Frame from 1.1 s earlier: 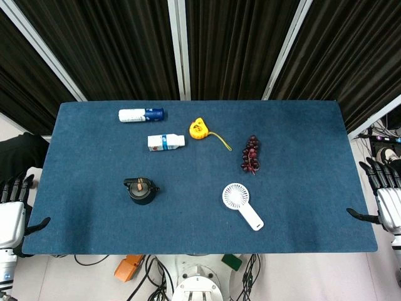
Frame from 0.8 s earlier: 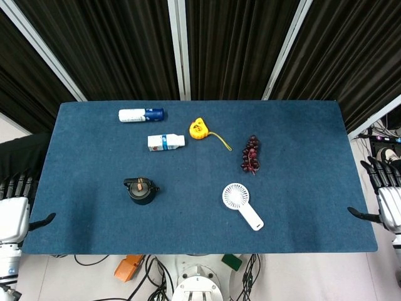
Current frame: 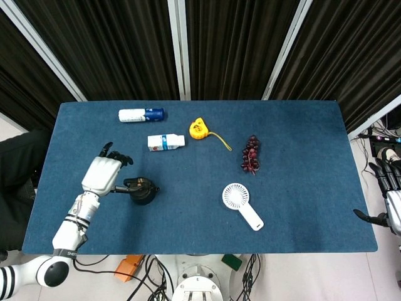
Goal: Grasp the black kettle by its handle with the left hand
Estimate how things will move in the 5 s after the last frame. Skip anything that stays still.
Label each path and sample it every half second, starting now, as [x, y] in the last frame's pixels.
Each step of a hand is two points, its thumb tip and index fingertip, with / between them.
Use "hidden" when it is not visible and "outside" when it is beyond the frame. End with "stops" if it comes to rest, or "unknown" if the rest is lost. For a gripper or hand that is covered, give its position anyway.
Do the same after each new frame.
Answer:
black kettle: [142, 191] [142, 191] [142, 191] [142, 191] [143, 191] [143, 192] [137, 191] [126, 186] [120, 183] [117, 182] [114, 180]
left robot hand: [142, 187]/[132, 163] [155, 186]/[142, 173] [159, 190]/[142, 179] [163, 195]/[146, 184] [166, 199]/[149, 188] [164, 195]/[145, 188] [158, 186]/[134, 184] [147, 183]/[123, 180] [137, 180]/[117, 178] [128, 174]/[113, 176] [125, 171]/[111, 175]

